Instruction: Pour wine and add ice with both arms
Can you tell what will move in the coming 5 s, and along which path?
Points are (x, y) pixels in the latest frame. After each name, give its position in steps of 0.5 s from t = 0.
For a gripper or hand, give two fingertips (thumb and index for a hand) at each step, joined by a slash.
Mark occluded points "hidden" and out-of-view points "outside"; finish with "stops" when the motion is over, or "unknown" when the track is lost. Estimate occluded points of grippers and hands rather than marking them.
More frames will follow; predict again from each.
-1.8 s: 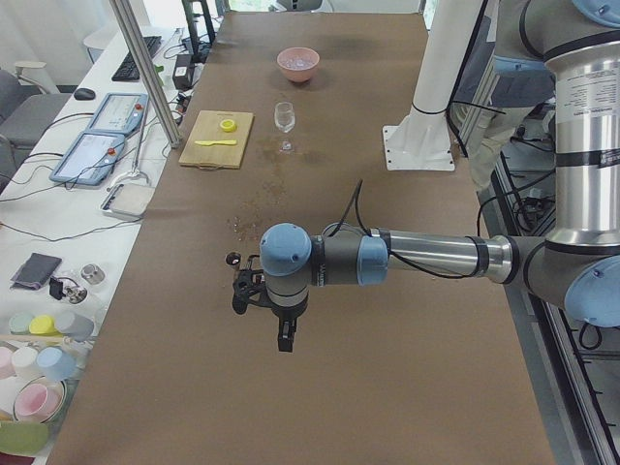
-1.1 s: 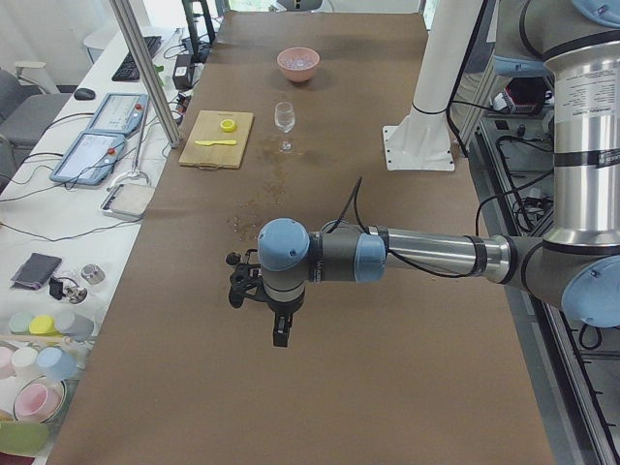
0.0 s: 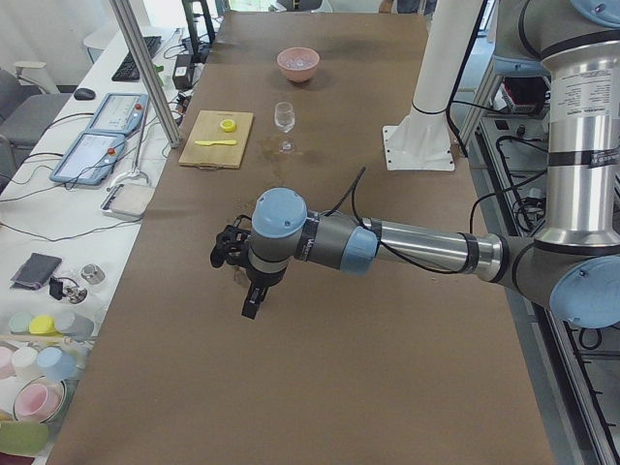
hand on the left: (389, 13)/(385, 15) outside outside outside outside outside outside (86, 78)/(77, 85) (96, 91)/(87, 99) (97, 90)/(90, 97) (98, 89)/(93, 96)
hand on the right: outside outside outside (341, 6)/(346, 8) outside outside outside (163, 24)/(170, 25) (153, 29)/(162, 26) stops
robot's left gripper: (252, 313)/(267, 280) (245, 305)/(259, 272) (234, 293)/(249, 262) (228, 282)/(245, 253) (226, 279)/(240, 250) (227, 279)/(242, 251) (234, 286)/(249, 259) (235, 283)/(248, 257) (237, 283)/(250, 259) (242, 285)/(251, 262) (232, 276)/(240, 253)

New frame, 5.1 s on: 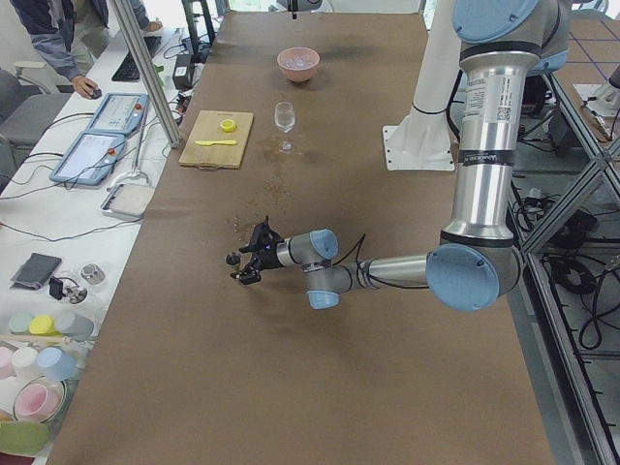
steel jigger: (235, 270) (235, 270) (235, 270) (234, 265) (225, 234) (229, 200) (246, 165) (262, 134) (273, 120) (278, 112) (277, 111)
hand on the left: (98, 89)/(94, 96) (98, 89)/(94, 96) (98, 89)/(94, 96) (98, 89)/(94, 96) (98, 89)/(94, 96) (98, 89)/(94, 96) (98, 89)/(94, 96) (98, 89)/(94, 96) (99, 89)/(95, 96) (104, 82)/(103, 86) (114, 68)/(118, 68)
robot's left gripper: (232, 275)/(240, 252) (233, 277)/(240, 254) (233, 278)/(240, 256) (232, 274)/(236, 258) (222, 252)/(224, 246) (216, 209)/(219, 204) (230, 175)/(233, 172) (261, 135)/(264, 133) (272, 124)/(276, 124) (272, 115)/(276, 116) (272, 112)/(275, 115)

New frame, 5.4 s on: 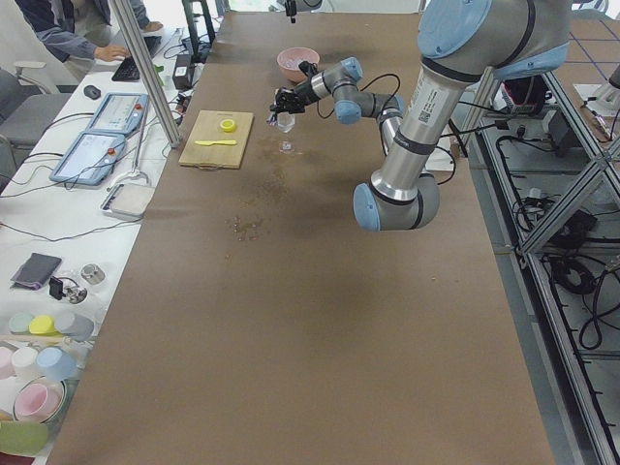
steel jigger: (276, 109) (277, 109) (277, 108) (278, 108) (274, 113) (264, 128) (253, 142) (243, 164) (238, 212) (235, 252) (243, 263)
hand on the left: (122, 58)/(130, 54) (123, 54)/(130, 51) (118, 60)/(122, 60) (109, 73)/(106, 79) (102, 82)/(96, 91) (102, 83)/(95, 90) (101, 83)/(94, 89) (101, 84)/(94, 89) (103, 85)/(93, 92) stops
robot's left gripper: (270, 110)/(274, 113) (270, 113)/(274, 116) (270, 110)/(274, 114) (270, 109)/(274, 113) (269, 106)/(273, 110) (259, 114)/(263, 115) (250, 132)/(254, 130) (238, 170)/(241, 167) (230, 227)/(233, 222) (240, 264)/(242, 258) (248, 276)/(251, 270)

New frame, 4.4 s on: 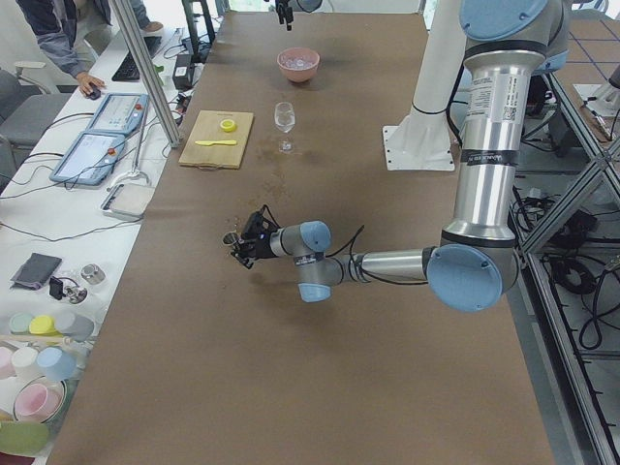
steel jigger: (233, 249) (241, 261) (249, 272) stops
hand on the left: (104, 86)/(93, 94) (102, 88)/(93, 95) (100, 89)/(92, 96) (100, 89)/(92, 96) (98, 88)/(88, 96) (77, 70)/(69, 77) (59, 51)/(53, 57) (93, 29)/(88, 35) (114, 15)/(110, 20) outside outside
hand on the right: (153, 29)/(162, 26) (153, 29)/(162, 26) (153, 29)/(162, 26) (153, 29)/(162, 26) (153, 29)/(162, 26) (148, 22)/(157, 21) (144, 16)/(152, 15) outside outside outside outside
robot's left gripper: (235, 258)/(238, 252) (248, 275)/(251, 269) (249, 276)/(252, 269) (249, 283)/(260, 260) (257, 289)/(269, 264) (251, 300)/(262, 271) (258, 306)/(262, 273) (257, 330)/(266, 298) (262, 341)/(269, 308) (268, 332)/(272, 298) (269, 333)/(273, 299)
robot's right gripper: (289, 35)/(282, 28) (289, 34)/(281, 27) (288, 33)/(281, 27) (288, 33)/(281, 26) (287, 31)/(280, 25) (287, 31)/(280, 25) (285, 33)/(277, 24) (285, 41)/(278, 31) (292, 52)/(285, 43) (304, 65)/(297, 57) (306, 70)/(298, 62)

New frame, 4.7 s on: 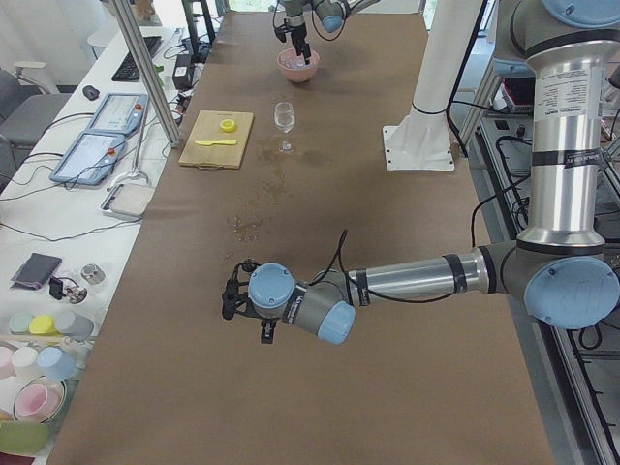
clear ice cube: (301, 64) (301, 64) (301, 64) (300, 63) (291, 58) (286, 70) (283, 87) (279, 105) (282, 115) (285, 124) (285, 124)
robot's right gripper: (306, 68)/(299, 60) (305, 71)/(297, 62) (303, 71)/(297, 64) (300, 69)/(298, 66) (291, 62)/(289, 60) (285, 73)/(284, 71) (276, 105)/(277, 103) (277, 112)/(278, 110) (279, 111)/(280, 108) (273, 103)/(277, 96) (275, 64)/(276, 59)

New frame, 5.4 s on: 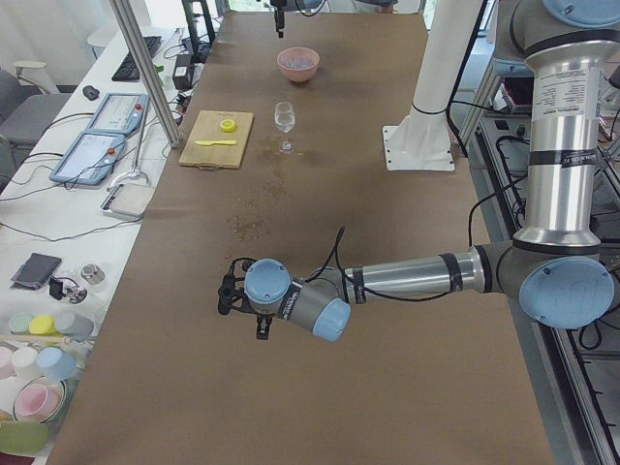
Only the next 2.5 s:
robot's left gripper: (264, 328)/(269, 295) (259, 332)/(266, 299) (246, 346)/(259, 314) (241, 351)/(254, 318) (246, 355)/(258, 322) (245, 356)/(257, 322)
robot's right gripper: (281, 40)/(279, 34) (288, 26)/(282, 19) (288, 21)/(283, 14) stops

